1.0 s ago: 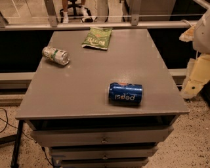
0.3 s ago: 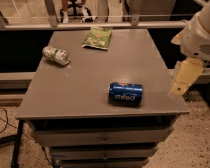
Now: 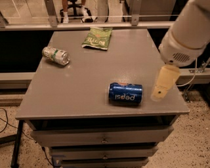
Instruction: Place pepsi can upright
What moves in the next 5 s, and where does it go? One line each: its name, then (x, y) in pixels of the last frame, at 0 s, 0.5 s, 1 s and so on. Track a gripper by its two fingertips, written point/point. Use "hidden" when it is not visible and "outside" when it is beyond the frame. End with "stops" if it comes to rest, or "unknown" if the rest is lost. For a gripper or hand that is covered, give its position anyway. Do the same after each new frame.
blue Pepsi can: (126, 93) (126, 93) (126, 93) (126, 93) (126, 93) (125, 92) (123, 90) (123, 76) (121, 59) (123, 57) (128, 59)
robot gripper: (156, 98)/(161, 49) (139, 103)/(147, 58) (127, 108)/(136, 64) (122, 110)/(131, 67) (117, 111)/(126, 71) (113, 108)/(122, 75) (111, 98)/(117, 80) (111, 82)/(116, 65) (110, 63)/(115, 46) (114, 59)/(121, 42) (120, 60)/(128, 44)

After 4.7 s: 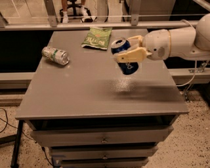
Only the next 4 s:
blue Pepsi can: (124, 56) (131, 60) (137, 64) (141, 67) (142, 71) (142, 72) (142, 73) stops
robot gripper: (115, 57)/(123, 41) (123, 61)/(130, 46) (130, 65)/(137, 50) (136, 69)/(141, 53) (137, 73)/(142, 55) (137, 74)/(142, 58) (139, 79)/(141, 56) (146, 84)/(141, 53) (159, 85)/(147, 48)

